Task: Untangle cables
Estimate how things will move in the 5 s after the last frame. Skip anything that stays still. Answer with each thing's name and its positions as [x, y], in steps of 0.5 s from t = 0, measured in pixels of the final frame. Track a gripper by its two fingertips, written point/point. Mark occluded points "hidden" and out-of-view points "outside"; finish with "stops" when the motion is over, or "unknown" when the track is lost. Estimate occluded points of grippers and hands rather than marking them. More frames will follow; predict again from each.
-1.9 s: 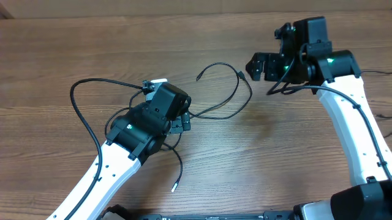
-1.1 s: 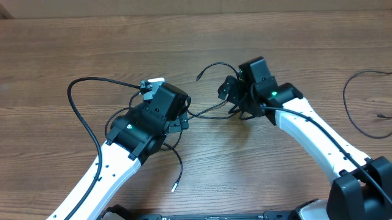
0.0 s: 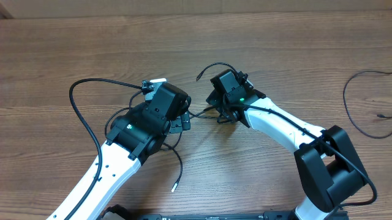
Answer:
long black cable with slim plugs: [186, 117] [186, 117] [186, 117] [187, 112] [189, 106] [192, 100] [192, 101] [195, 100] [228, 92] [288, 85] [314, 85]
black cable with wide USB plug: [176, 114] [176, 114] [176, 114] [181, 111] [188, 108] [197, 104] [194, 104] [194, 104] [196, 104] [239, 101] [265, 101]
robot's left gripper: [149, 116]/[181, 111] [149, 116]/[181, 111] [149, 115]/[181, 111] [149, 115]/[181, 111] [154, 101]/[187, 96] [174, 88]/[204, 90] [173, 77]/[202, 84] [190, 82]/[190, 82] [187, 79]/[188, 79] [182, 79]/[183, 79] [190, 83]/[196, 85]
robot's right gripper: [214, 98]/[227, 109] [215, 97]/[226, 107] [220, 104]/[220, 104] [219, 72]/[219, 72] [223, 27]/[223, 27] [225, 1]/[225, 1] [215, 3]/[215, 3] outside outside outside outside

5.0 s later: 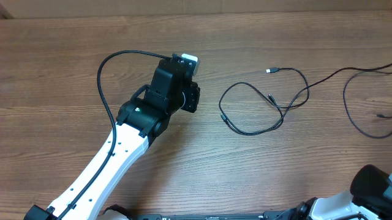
long black cable with slim plugs: [314, 85] [279, 74] [241, 73] [239, 73] [237, 76] [234, 77] [242, 78] [266, 75] [283, 78] [288, 81] [288, 81]
robot's left gripper: [190, 83]/[196, 85] [188, 86]/[204, 91] [192, 76]/[209, 81] [219, 73]/[236, 82] [225, 76]/[240, 85] [221, 74]/[229, 78] [214, 90]/[215, 90] [201, 83]/[202, 84] [199, 86]/[201, 87] [201, 88]/[209, 92] [202, 89]/[212, 94]
robot's right gripper: outside outside outside outside [217, 3]/[217, 3] [205, 15]/[205, 15] [248, 0]/[248, 0] outside outside/[359, 16] [299, 40]/[321, 58] [261, 73]/[277, 82]

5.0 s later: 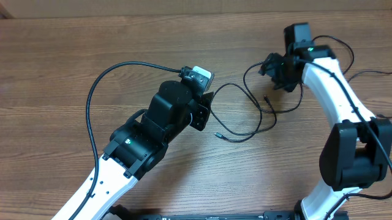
long black cable with slim plugs: [288, 81] [288, 81] [288, 81] [288, 81] [290, 80] [303, 61] [340, 58] [361, 44] [330, 27] [309, 32] [360, 61]
black cable with wide USB plug: [258, 102] [258, 102] [258, 102] [258, 102] [258, 102] [259, 93] [292, 84] [313, 80] stops
robot's left gripper: [202, 89]/[212, 94] [203, 90]/[213, 95] [205, 92]/[216, 98] [205, 93]/[216, 98] [205, 93]/[216, 98] [205, 93]/[216, 99] [209, 92]/[220, 97] [214, 90]/[224, 94] [220, 89]/[230, 93] [221, 99]/[230, 103] [224, 102]/[233, 107]
robot's right gripper: [261, 73]/[277, 82] [256, 63]/[270, 76] [263, 56]/[272, 70] [268, 57]/[271, 64] [275, 58]/[275, 58] [327, 20]/[327, 20] outside outside outside outside outside

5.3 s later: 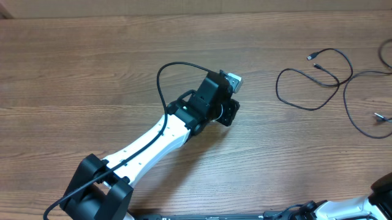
long black cable with slim plugs: [386, 79] [390, 97] [388, 114] stops
black cable with wide USB plug: [315, 80] [315, 80] [315, 80] [315, 80] [315, 80] [315, 80] [315, 80] [313, 78] [311, 73] stops
robot's left gripper: [229, 102]/[239, 106] [232, 104]/[241, 109] [227, 97]/[237, 102] [210, 95]/[222, 100] [208, 94]/[221, 100] [205, 93]/[218, 98] [202, 93]/[215, 99] stops
robot's right gripper: outside outside [348, 13]/[371, 32] [294, 62]/[313, 73] [314, 72]/[334, 87] [324, 75]/[339, 92] [328, 85]/[334, 94] [329, 92]/[329, 93] [331, 81]/[331, 81] [345, 58]/[352, 72] [333, 60]/[342, 76]

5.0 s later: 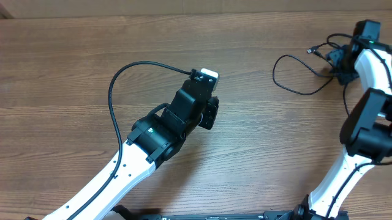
black cable with wide USB plug: [312, 70] [311, 69] [313, 70] [327, 74] [353, 88] [371, 106] stops
robot's left gripper: [202, 93]/[215, 98] [202, 93]/[215, 99] [201, 93]/[215, 99] [201, 94]/[215, 99] [201, 95]/[215, 100] [204, 95]/[219, 100] [194, 91]/[211, 96] [118, 91]/[147, 90] [88, 103]/[119, 99] [96, 110]/[124, 106] [100, 115]/[126, 112]
robot's right gripper: [331, 61]/[341, 76] [327, 64]/[336, 78] [329, 74]/[329, 74] [361, 67]/[361, 67] outside outside outside outside [304, 19]/[339, 26] [325, 76]/[374, 79] [295, 91]/[333, 96]

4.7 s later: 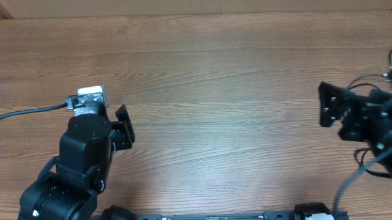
robot's left gripper: [98, 111]/[125, 108] [95, 116]/[130, 112] [91, 116]/[134, 110] [92, 115]/[134, 110] [94, 115]/[135, 109] [93, 122]/[135, 117] [77, 106]/[116, 94] [66, 116]/[96, 103] [68, 125]/[93, 117] [61, 132]/[84, 119] [80, 141]/[102, 124]
robot's right gripper: [317, 89]/[362, 93] [287, 89]/[321, 94] [277, 82]/[309, 88] [271, 85]/[302, 92] stops

